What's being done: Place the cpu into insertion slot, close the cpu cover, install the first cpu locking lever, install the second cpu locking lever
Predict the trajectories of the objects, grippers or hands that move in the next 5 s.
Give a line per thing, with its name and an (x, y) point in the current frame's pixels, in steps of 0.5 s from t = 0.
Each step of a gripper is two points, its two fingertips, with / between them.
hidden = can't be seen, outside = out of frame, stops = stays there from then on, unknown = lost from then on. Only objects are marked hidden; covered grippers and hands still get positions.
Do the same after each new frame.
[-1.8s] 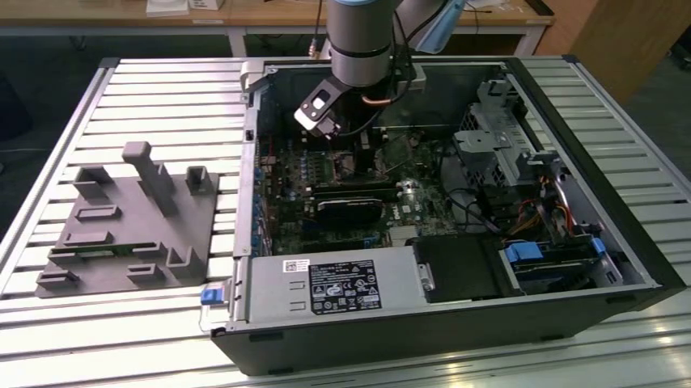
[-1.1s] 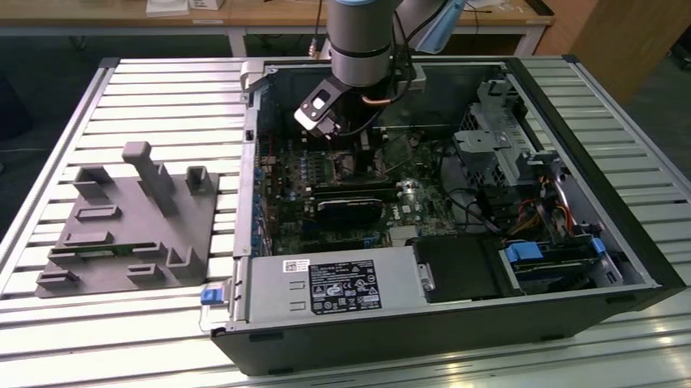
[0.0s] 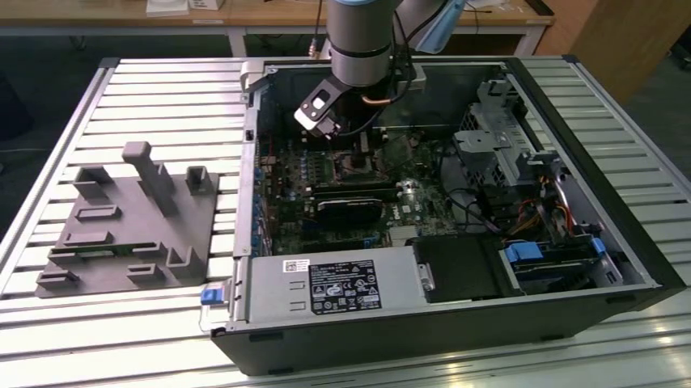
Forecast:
gripper: (359, 171)/(359, 169) (359, 170)/(359, 170) (359, 170)/(359, 170) (359, 171)/(359, 171) (359, 171)/(359, 171) (359, 171)/(359, 171) (359, 169)/(359, 169) (360, 165)/(360, 164) (361, 159)/(361, 159) (362, 153)/(362, 153) (363, 150)/(363, 150)

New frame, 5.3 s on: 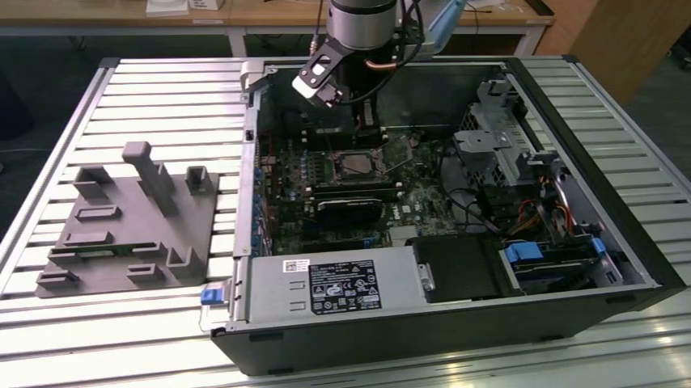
gripper: (363, 151)/(363, 150) (363, 151)/(363, 150) (363, 150)/(363, 150) (363, 147)/(363, 147) (363, 147)/(363, 147) (366, 147)/(366, 147) (369, 147)/(368, 147) (372, 147)/(372, 146) (381, 146)/(380, 146) (390, 146)/(390, 145) (400, 145)/(400, 145)

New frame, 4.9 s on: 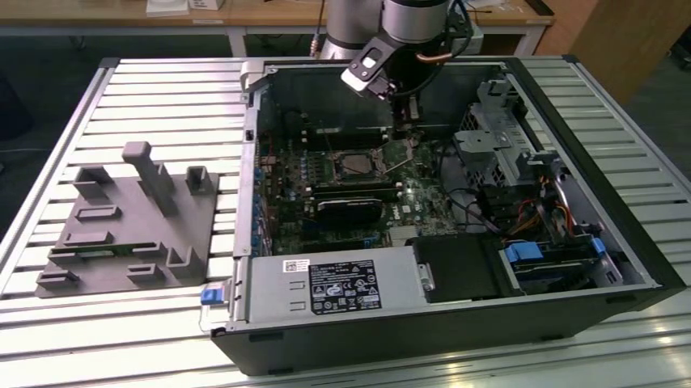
gripper: (398, 145)/(398, 145) (407, 145)/(407, 144) (414, 145)/(414, 144) (420, 146)/(420, 146) (420, 149)/(420, 149) (420, 153)/(420, 152) (420, 156)/(420, 156) (420, 157)/(420, 156) (418, 157)/(418, 157) (413, 158)/(412, 157) (408, 158)/(408, 158)

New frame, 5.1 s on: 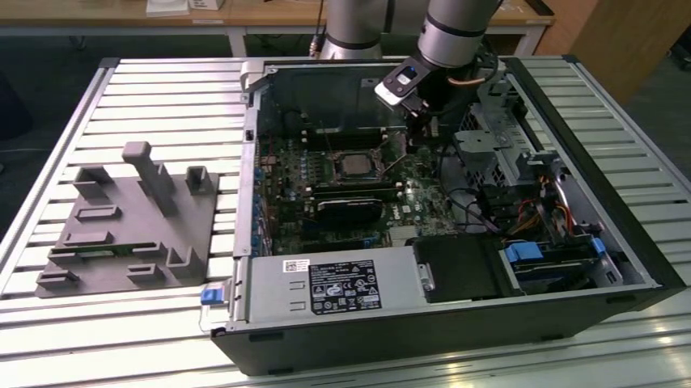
metal cpu cover: (392, 152) (388, 151) (385, 150) (381, 148) (376, 148) (371, 150) (366, 153) (362, 156) (359, 160) stops
gripper: (408, 158)/(407, 158) (407, 158)/(407, 158) (405, 158)/(405, 158) (392, 159)/(392, 159) (383, 159)/(383, 159) (379, 160)/(379, 160) (375, 161)/(375, 161) (365, 163)/(365, 163) (360, 165)/(360, 165) stops

